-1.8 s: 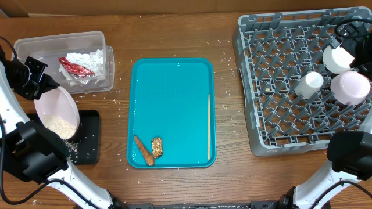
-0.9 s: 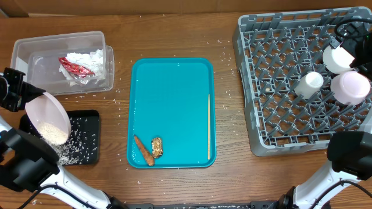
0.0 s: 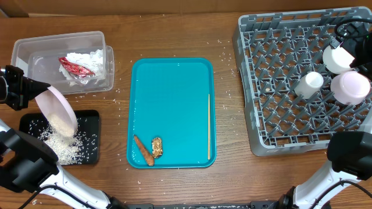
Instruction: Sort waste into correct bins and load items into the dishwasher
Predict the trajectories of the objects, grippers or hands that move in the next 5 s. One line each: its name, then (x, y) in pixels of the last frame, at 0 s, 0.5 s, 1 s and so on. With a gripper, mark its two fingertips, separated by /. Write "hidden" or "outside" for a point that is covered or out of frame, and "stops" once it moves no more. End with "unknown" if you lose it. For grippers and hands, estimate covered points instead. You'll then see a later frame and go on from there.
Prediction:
pink plate: (56, 111) (65, 110) (64, 112) (63, 113) (62, 112) (51, 117) (48, 122) (84, 114) (117, 108) (136, 103) (156, 98)
robot's left gripper: (50, 85)/(50, 85) (55, 85)/(55, 85) (51, 96)/(51, 96) (48, 91)/(48, 91) (43, 91)/(43, 91) (25, 102)/(25, 102) (27, 104)/(27, 104) (57, 94)/(57, 94) (140, 87)/(140, 87) (182, 75)/(182, 75) (190, 95)/(191, 95)

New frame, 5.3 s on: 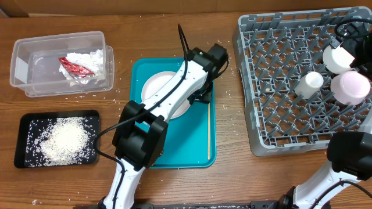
pink plate: (167, 95) (167, 95) (167, 95) (167, 95) (167, 95) (167, 95) (167, 95) (189, 69) (215, 37) (277, 17) (297, 13)
robot's left gripper: (184, 97)/(199, 100) (136, 54)/(167, 48) (58, 60)/(87, 43) (42, 66)/(71, 48) stops
robot's right gripper: (334, 48)/(361, 70) (333, 48)/(361, 70) (311, 27)/(328, 52) (201, 50)/(229, 56) (183, 84)/(201, 84) (185, 88)/(200, 87) (189, 96)/(198, 95) (202, 94)/(202, 94) (245, 43)/(245, 43) (327, 21)/(327, 21) (325, 25)/(325, 25)

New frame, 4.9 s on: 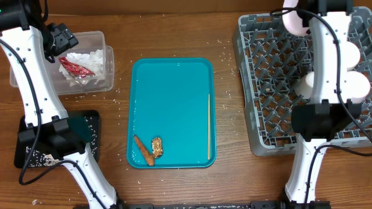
pink plate: (298, 10) (294, 24) (290, 29) (290, 36) stops
robot's right gripper: (330, 19)/(330, 19) (323, 30)/(323, 30) (314, 33)/(315, 33) (287, 38)/(318, 43) (259, 17)/(283, 29) (207, 78)/(230, 81) (189, 113)/(211, 113) (191, 122)/(212, 123) (189, 118)/(210, 119) (192, 119)/(213, 120) (195, 120)/(209, 120)

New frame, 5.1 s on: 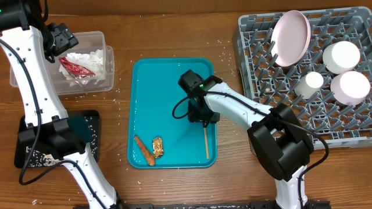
wooden chopstick: (205, 126) (229, 87) (252, 47) (274, 37) (250, 54) hidden hidden hidden hidden hidden hidden
robot's left gripper: (42, 66)/(71, 48) (42, 66)/(71, 48) (42, 66)/(71, 48) (42, 66)/(71, 48) (42, 66)/(71, 48) (42, 66)/(71, 48) (43, 66)/(72, 48) (46, 65)/(74, 47) (46, 65)/(75, 47) (48, 63)/(76, 45) (87, 53)/(109, 34)
robot's right gripper: (197, 120)/(207, 120) (205, 113)/(205, 113) (253, 42)/(253, 42) (275, 33)/(277, 33) (264, 43)/(268, 44) (243, 55)/(255, 57) (190, 96)/(209, 95) (177, 112)/(201, 107) (337, 61)/outside outside (360, 64)/outside

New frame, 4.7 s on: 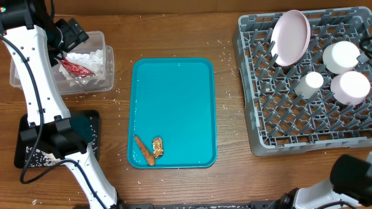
brown granola piece: (158, 147) (158, 147) (158, 147) (158, 147) (158, 147) (158, 147) (160, 148) (163, 148) (164, 147) (164, 146) (154, 108)
robot's left gripper: (60, 62)/(86, 42) (101, 50)/(122, 32) (140, 107)/(173, 100) (146, 145)/(176, 136) (152, 147)/(179, 141) (151, 146)/(175, 143) (157, 147)/(171, 145) (157, 150)/(171, 148) (159, 149)/(170, 148) (160, 149)/(169, 148) (157, 112)/(166, 109)

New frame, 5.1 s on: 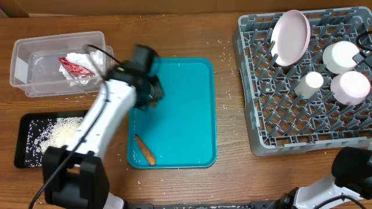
brown granola piece: (152, 99) (109, 111) (76, 124) (79, 141) (79, 142) (79, 142) hidden (79, 142) stops
robot's left gripper: (150, 101)/(158, 97) (97, 102)/(103, 95) (72, 134)/(76, 125) (68, 144)/(74, 129) (90, 138)/(99, 125) (118, 142)/(134, 128) (132, 154)/(147, 141) (140, 151)/(155, 139) (138, 156)/(152, 145) (140, 156)/(150, 148) (144, 154)/(148, 150)

